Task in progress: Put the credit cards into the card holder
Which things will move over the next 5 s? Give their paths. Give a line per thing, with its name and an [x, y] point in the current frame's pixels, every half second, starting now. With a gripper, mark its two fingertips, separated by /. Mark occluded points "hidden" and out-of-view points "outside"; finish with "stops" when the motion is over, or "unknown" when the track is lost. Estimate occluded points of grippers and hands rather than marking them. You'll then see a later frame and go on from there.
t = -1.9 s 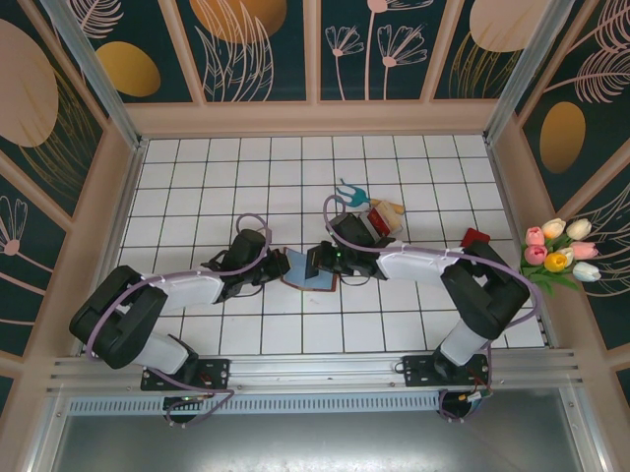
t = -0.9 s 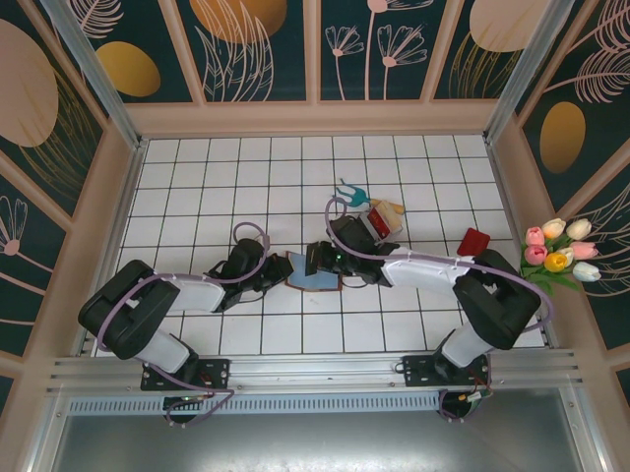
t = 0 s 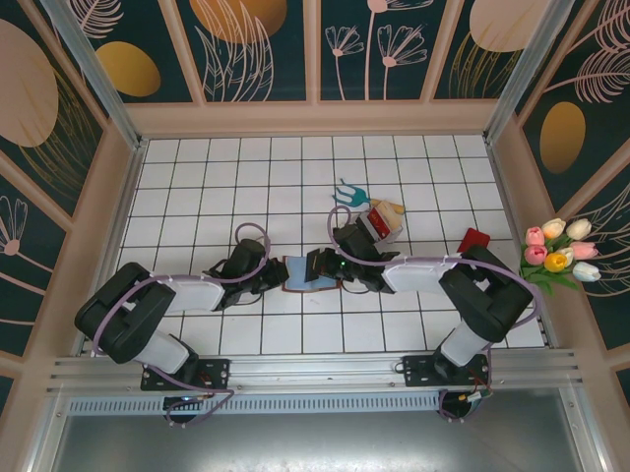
black credit card: [313, 265] [310, 266] [312, 270] [306, 270] [306, 270] [299, 270] [295, 269] stops
robot's left gripper: [286, 273]/[287, 273] [286, 273]/[288, 272] [286, 272]/[288, 272] [285, 272]/[287, 271] [284, 271]/[287, 270] [283, 271]/[286, 270] [281, 271]/[287, 269] [280, 271]/[288, 268] [279, 271]/[284, 269] [273, 269]/[283, 265] [281, 245]/[298, 240]
robot's right gripper: [317, 264]/[317, 264] [313, 266]/[313, 266] [317, 270]/[318, 270] [311, 269]/[312, 269] [311, 270]/[317, 272] [306, 270]/[307, 271] [303, 271]/[305, 271] [300, 270]/[303, 272] [310, 270]/[318, 271] [318, 248]/[331, 249] [366, 216]/[384, 215]

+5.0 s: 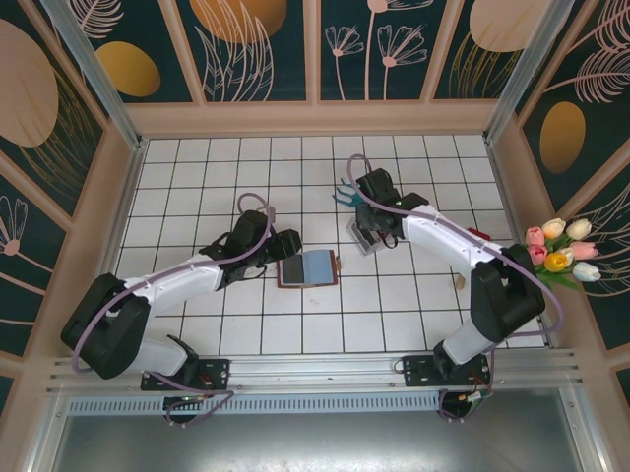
black credit card: [368, 231] [368, 231] [367, 232] [366, 234] [365, 235] [365, 235] [365, 233] [359, 226] [340, 217] [325, 213] [313, 221]
robot's left gripper: [281, 245]/[297, 240] [293, 250]/[309, 245] [296, 249]/[312, 244] [297, 248]/[313, 243] [297, 247]/[313, 242] [297, 248]/[313, 243] [297, 248]/[313, 243] [297, 249]/[313, 244] [294, 232]/[308, 225] [308, 214]/[310, 210] [302, 216]/[302, 216]
robot's right gripper: [366, 216]/[384, 215] [366, 220]/[381, 218] [362, 228]/[376, 224] [363, 228]/[377, 223] [366, 226]/[377, 222] [369, 225]/[376, 222] [371, 221]/[377, 219] [368, 219]/[370, 219] [351, 206]/[351, 206] [328, 206]/[328, 206] [330, 209]/[335, 211]

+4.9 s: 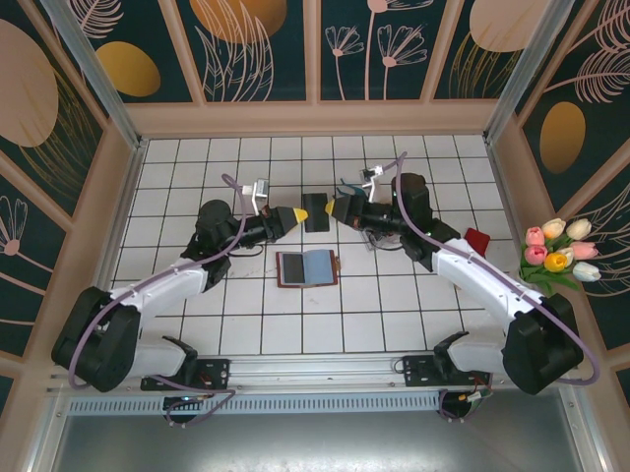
black credit card: [316, 212] [299, 258] [297, 264] [301, 265] [304, 266] [307, 267] [309, 268] [311, 268] stops
robot's left gripper: [305, 214]/[305, 214] [291, 258]/[291, 258] [291, 265]/[291, 265] [295, 270]/[296, 270] [303, 272]/[303, 272] [291, 262]/[291, 261] [296, 269]/[297, 268] [304, 270]/[305, 270] [311, 270]/[319, 267] [304, 272]/[312, 269] [307, 271]/[318, 269]
robot's right gripper: [327, 207]/[330, 209] [338, 251]/[348, 255] [336, 255]/[346, 258] [336, 262]/[342, 265] [334, 263]/[340, 265] stops

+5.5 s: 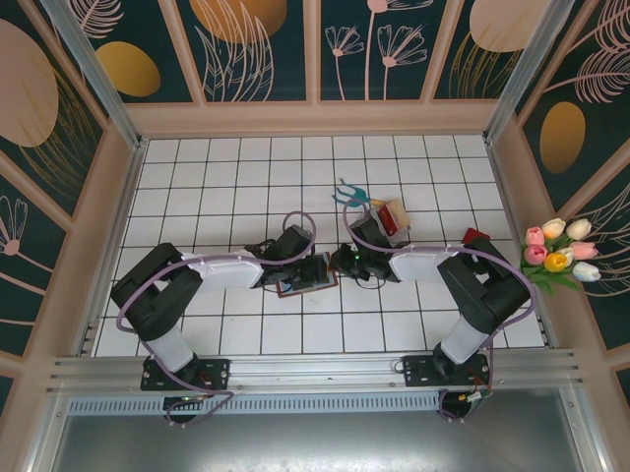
clear plastic box of cards: [382, 222] [382, 222] [382, 222] [382, 222] [382, 222] [382, 222] [382, 223] [382, 223] [380, 224] [376, 225] [368, 228]
robot's left gripper: [310, 274]/[323, 273] [305, 274]/[321, 273] [291, 275]/[310, 274] [283, 256]/[303, 253] [283, 269]/[292, 266] [283, 274]/[289, 272] [285, 271]/[291, 269] [282, 269]/[288, 268] [275, 250]/[292, 249] [285, 244]/[303, 243] [287, 244]/[305, 243]
robot's right gripper: [332, 265]/[336, 266] [333, 265]/[337, 266] [333, 264]/[337, 266] [332, 255]/[343, 258] [310, 267]/[314, 267] [327, 265]/[331, 265] [349, 262]/[353, 263] [363, 248]/[369, 250] [399, 209]/[415, 214] [392, 208]/[412, 215] [372, 211]/[388, 218]

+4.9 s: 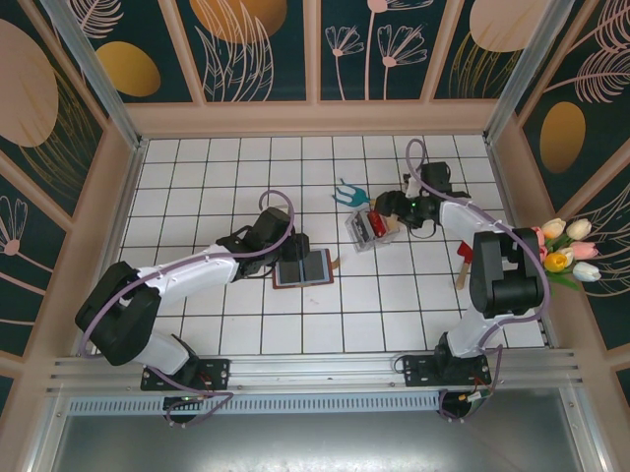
robot's left gripper: [286, 244]/[304, 243] [289, 245]/[306, 244] [297, 244]/[316, 242] stops
robot's right gripper: [376, 208]/[393, 216] [374, 209]/[397, 212] [369, 217]/[386, 216] [365, 221]/[381, 218] [370, 221]/[383, 218] [375, 221]/[385, 218] [376, 220]/[384, 218] [378, 219]/[385, 217] [375, 221]/[384, 219] [375, 222]/[384, 220] [380, 217]/[385, 216]

